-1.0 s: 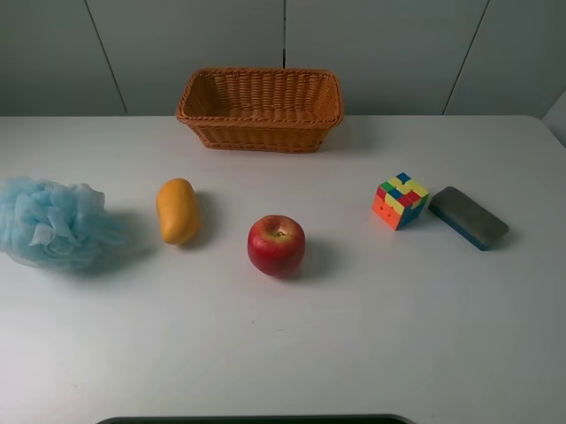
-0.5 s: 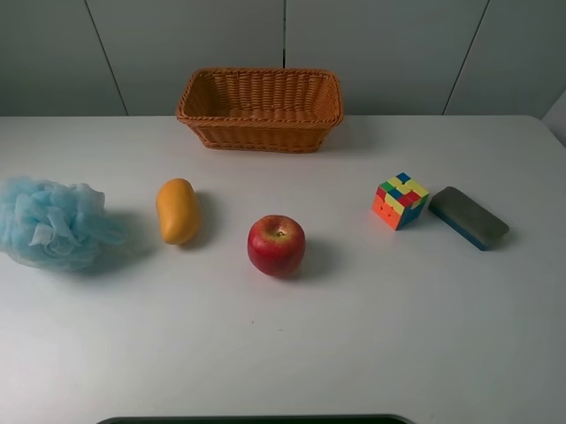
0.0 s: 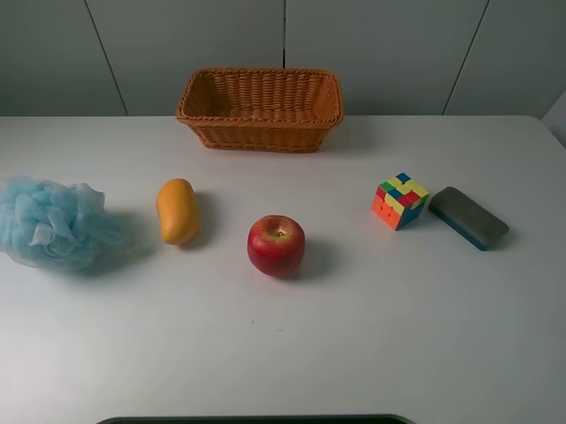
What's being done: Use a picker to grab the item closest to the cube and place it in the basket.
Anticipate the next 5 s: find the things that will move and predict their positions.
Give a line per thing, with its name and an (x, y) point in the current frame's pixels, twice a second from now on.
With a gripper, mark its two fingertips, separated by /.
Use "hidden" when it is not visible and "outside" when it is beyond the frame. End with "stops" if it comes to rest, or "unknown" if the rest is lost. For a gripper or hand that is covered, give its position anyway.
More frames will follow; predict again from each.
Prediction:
grey and blue board eraser: (469, 217) (469, 217) (469, 217) (469, 217) (469, 217) (466, 218) (473, 191) (496, 119) hidden (287, 29) (282, 60)
black robot gripper: outside (496, 180)/(513, 177) (468, 199)/(506, 189) (452, 219)/(489, 209) (448, 231)/(484, 219) (449, 231)/(480, 220) (460, 202)/(488, 191) (481, 133)/(513, 122) outside (275, 42)/(296, 38) (271, 70)/(290, 67)

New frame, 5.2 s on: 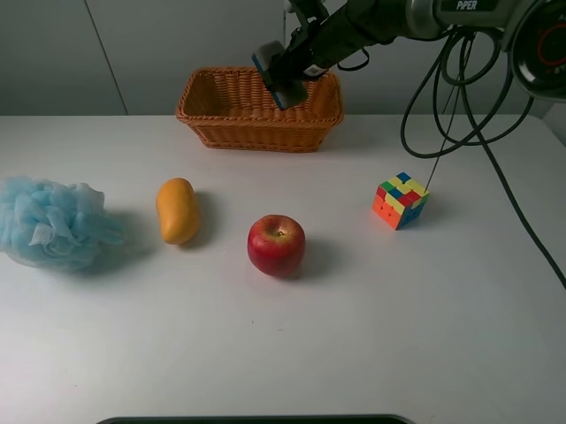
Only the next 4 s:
grey and blue board eraser: (279, 76) (271, 118) stops

